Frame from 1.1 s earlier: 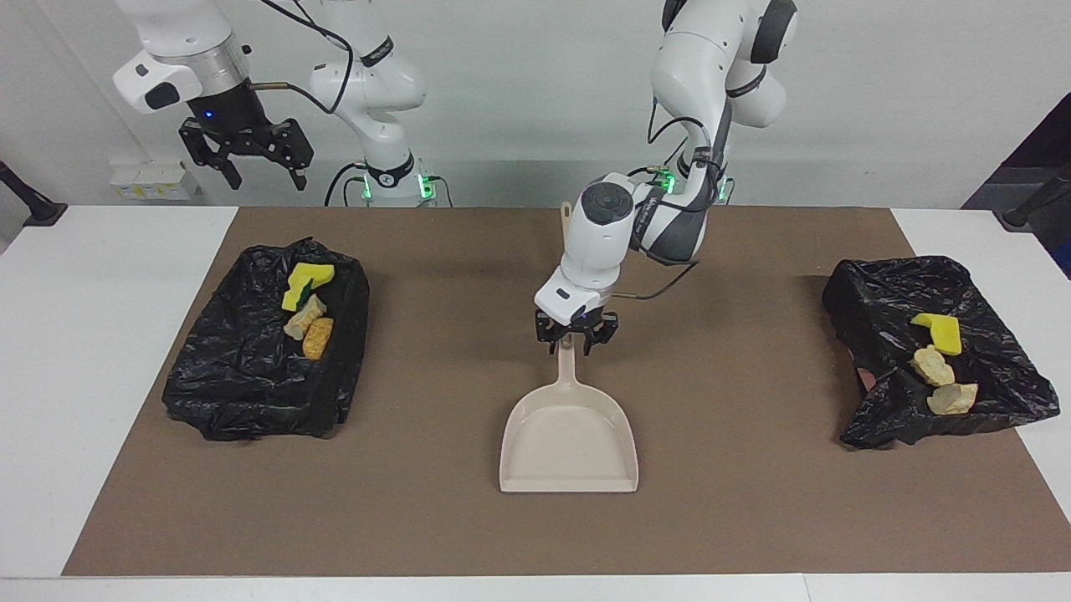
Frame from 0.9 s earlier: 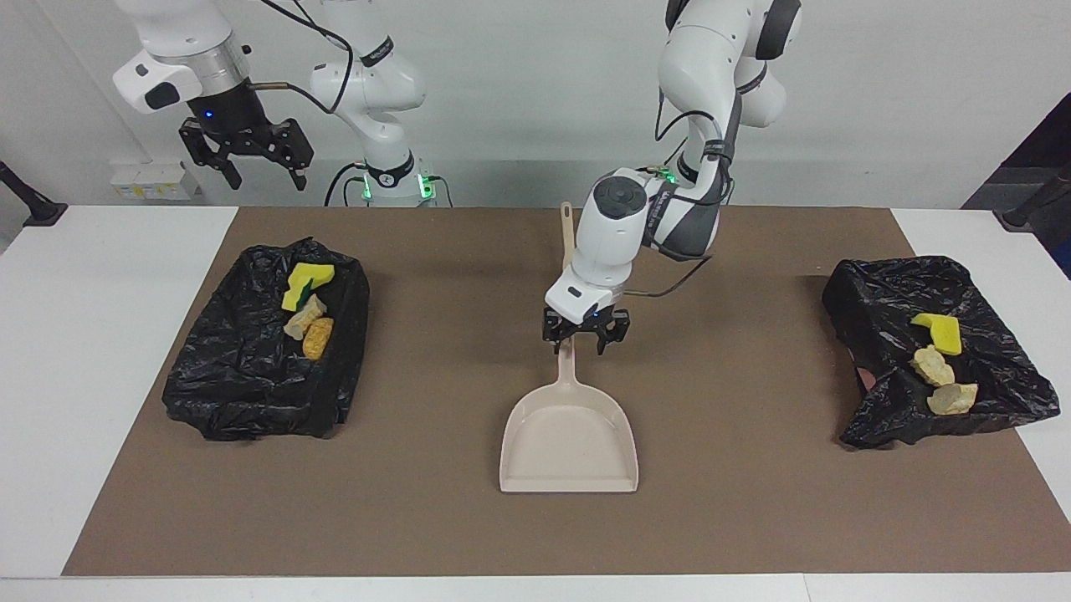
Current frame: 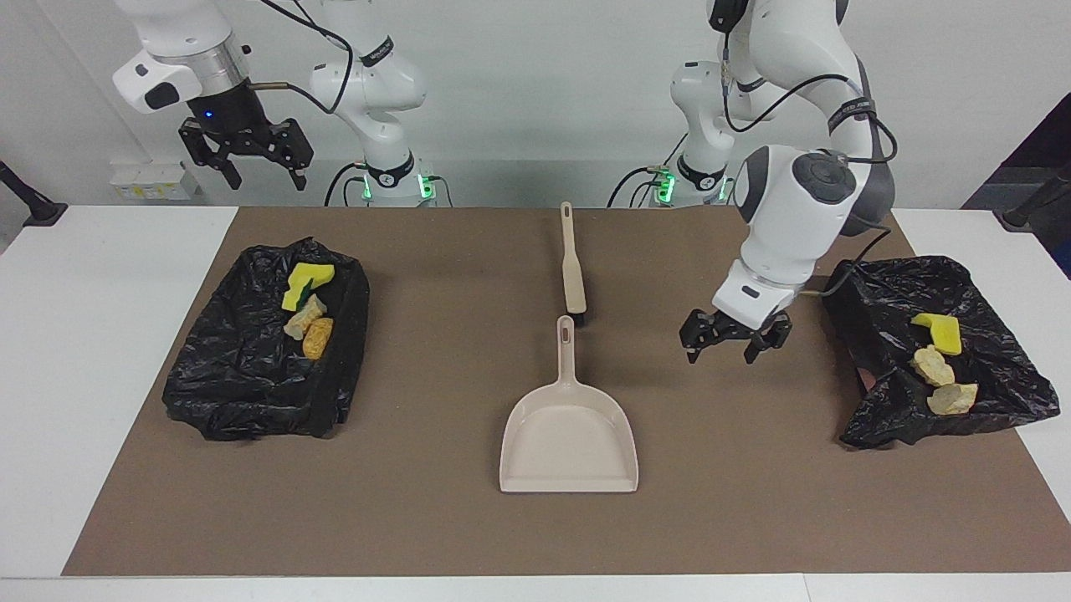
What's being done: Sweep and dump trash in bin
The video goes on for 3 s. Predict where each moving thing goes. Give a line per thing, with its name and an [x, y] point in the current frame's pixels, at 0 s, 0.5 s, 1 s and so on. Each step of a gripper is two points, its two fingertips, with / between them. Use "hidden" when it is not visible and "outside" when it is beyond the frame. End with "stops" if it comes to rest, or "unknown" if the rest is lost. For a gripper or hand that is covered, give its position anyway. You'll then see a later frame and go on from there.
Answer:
robot's left gripper: [730, 348]/[783, 351] [830, 319]/[884, 327] [850, 310]/[902, 311] [846, 242]/[901, 245] [835, 228]/[890, 231] [829, 220]/[887, 223] [835, 205]/[895, 208]

